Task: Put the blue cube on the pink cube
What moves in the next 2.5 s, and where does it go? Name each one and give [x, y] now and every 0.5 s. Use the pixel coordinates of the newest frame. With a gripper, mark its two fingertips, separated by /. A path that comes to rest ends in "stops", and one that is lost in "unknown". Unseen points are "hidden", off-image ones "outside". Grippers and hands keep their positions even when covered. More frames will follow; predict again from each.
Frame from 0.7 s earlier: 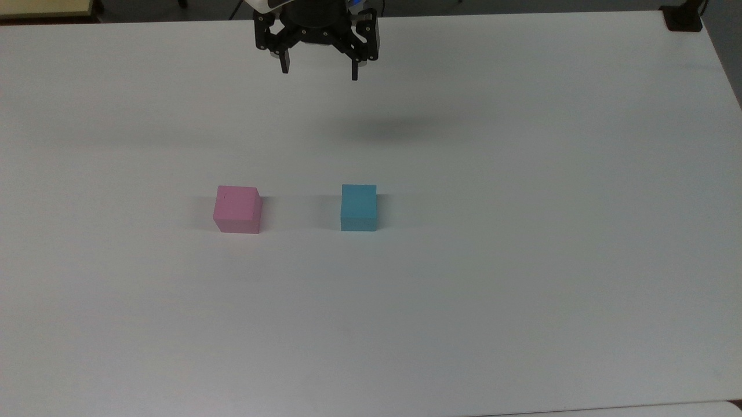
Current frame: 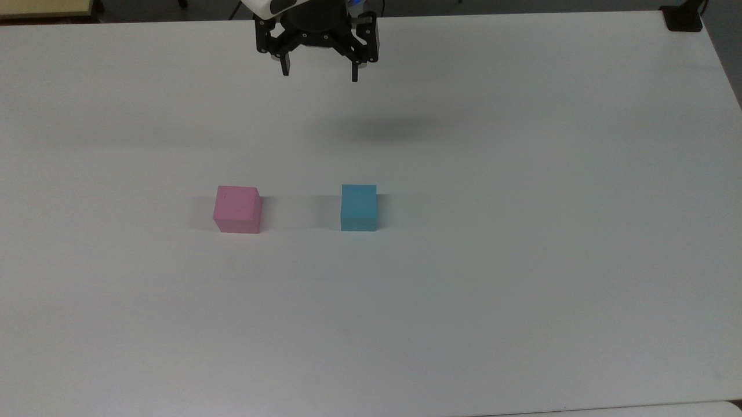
blue cube: [359, 207] [359, 207] [361, 207] [356, 206] [305, 200] [228, 191]
black robot gripper: [286, 74]/[355, 81] [315, 147]/[377, 148] [333, 195]/[386, 197] [336, 207]/[379, 209] [284, 199]/[325, 201] [205, 188]/[249, 191]

